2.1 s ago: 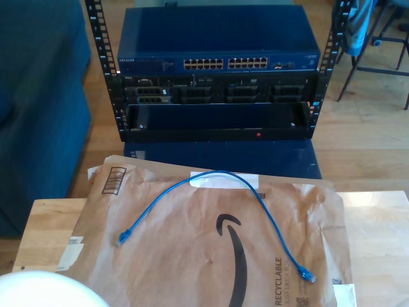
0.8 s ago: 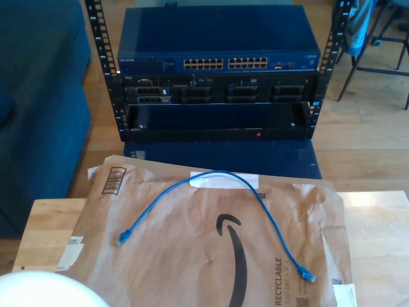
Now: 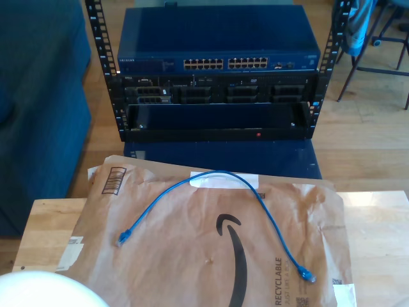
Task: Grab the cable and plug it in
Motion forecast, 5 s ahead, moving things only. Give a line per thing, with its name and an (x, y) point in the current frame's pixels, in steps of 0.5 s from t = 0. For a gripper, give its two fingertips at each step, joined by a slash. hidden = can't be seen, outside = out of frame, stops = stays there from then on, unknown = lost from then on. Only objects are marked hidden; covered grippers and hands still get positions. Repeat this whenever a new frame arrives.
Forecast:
robot's right gripper: outside outside outside outside outside (366, 190)/(388, 230) (246, 200)/(271, 234) (156, 212)/(182, 243) (127, 204)/(152, 235) (112, 175)/(138, 202) (117, 195)/(147, 216)

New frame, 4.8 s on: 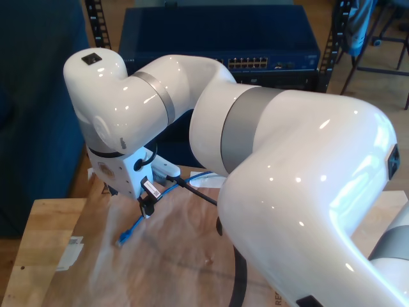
blue ethernet cable: (219, 214) (219, 214) (219, 214) (219, 215) (222, 214) (245, 205) (304, 192) (328, 195) (344, 197) (328, 192) (320, 189)
robot's left gripper: outside outside outside outside outside outside (22, 271)/(34, 229) (124, 229)/(134, 189) (159, 160)/(164, 119) (194, 123)/(199, 78) (235, 108)/(243, 60)
robot's right gripper: (116, 190)/(147, 211) (117, 210)/(146, 229) (123, 210)/(149, 230) (128, 216)/(149, 235) (135, 224)/(140, 228) (160, 178)/(162, 181) (237, 127)/(238, 130) (295, 134)/(296, 137) (281, 123)/(281, 127) (267, 104)/(267, 108) (271, 99)/(271, 103)

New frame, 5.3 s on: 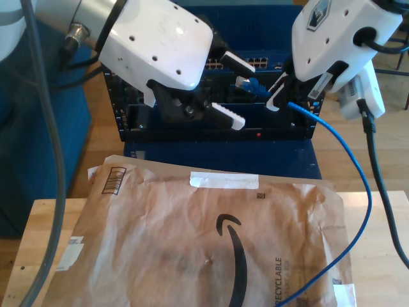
blue ethernet cable: (321, 187) (322, 187) (322, 187) (322, 187) (322, 187) (322, 187) (319, 188) (319, 184) (323, 173) (326, 164) (313, 158)
robot's left gripper: (235, 116)/(245, 70) (238, 108)/(245, 75) (241, 97)/(244, 77) (233, 84)/(235, 66) (238, 84)/(239, 68) (240, 81)/(240, 73) (240, 81)/(240, 76) (238, 76)/(239, 71) (234, 57)/(235, 54) (218, 42)/(221, 41) (196, 23)/(200, 23)
robot's right gripper: (274, 98)/(275, 101) (275, 97)/(275, 101) (276, 97)/(276, 101) (277, 96)/(277, 100) (277, 95)/(277, 99) (277, 96)/(277, 99) (278, 89)/(278, 104) (303, 19)/(309, 83) outside/(313, 64) outside/(297, 51) outside/(269, 42)

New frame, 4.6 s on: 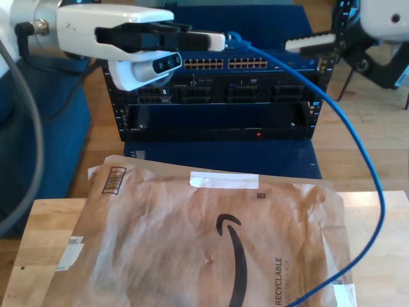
blue ethernet cable: (326, 164) (310, 157) (300, 152) (294, 152) (288, 151) (281, 150) (280, 151) (290, 148) (294, 146) (289, 148) (287, 153)
robot's left gripper: (217, 42)/(220, 42) (195, 25)/(199, 25) (189, 11)/(193, 12) (177, 9)/(182, 10) (171, 3)/(176, 5) (169, 5)/(174, 6) (168, 5)/(173, 7) (169, 5)/(174, 7) (169, 9)/(174, 12) (169, 11)/(174, 13) outside/(151, 16)
robot's right gripper: outside/(297, 39) outside/(270, 49) outside/(260, 34) outside/(228, 31) outside/(203, 30) outside/(199, 24) outside/(196, 24) outside/(196, 14) outside/(195, 14) outside/(193, 8) (184, 21)/(183, 30)

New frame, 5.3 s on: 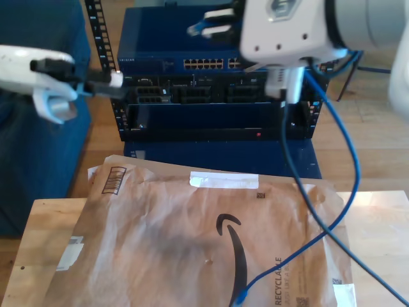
blue ethernet cable: (291, 161) (331, 152) (339, 162) (339, 177) (339, 185) (340, 191) (338, 193) (335, 197) (333, 204) (329, 207) (322, 207)
robot's left gripper: (115, 79)/(118, 91) (46, 131)/(45, 123) outside outside outside outside outside outside stops
robot's right gripper: (216, 23)/(215, 31) (299, 22)/(296, 29) (311, 59)/(309, 65) (310, 80)/(308, 86) (310, 91)/(308, 97) (311, 97)/(309, 103) (310, 103)/(308, 108) (301, 101)/(299, 107) (298, 131)/(297, 136) (293, 126)/(293, 132) (282, 133)/(282, 139)

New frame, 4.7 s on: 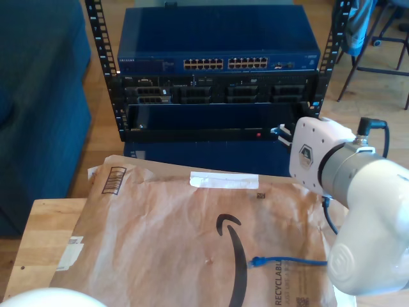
blue ethernet cable: (327, 208) (318, 207) (312, 199) (304, 190) (289, 178) (284, 167) (282, 163) (281, 158) stops
robot's right gripper: (288, 131)/(288, 136) (277, 134)/(277, 139) (283, 119)/(282, 124) (264, 116)/(263, 121) (253, 99)/(253, 103) (261, 78)/(260, 82) (269, 80)/(268, 83) (268, 75)/(267, 78) (267, 71)/(266, 74) stops

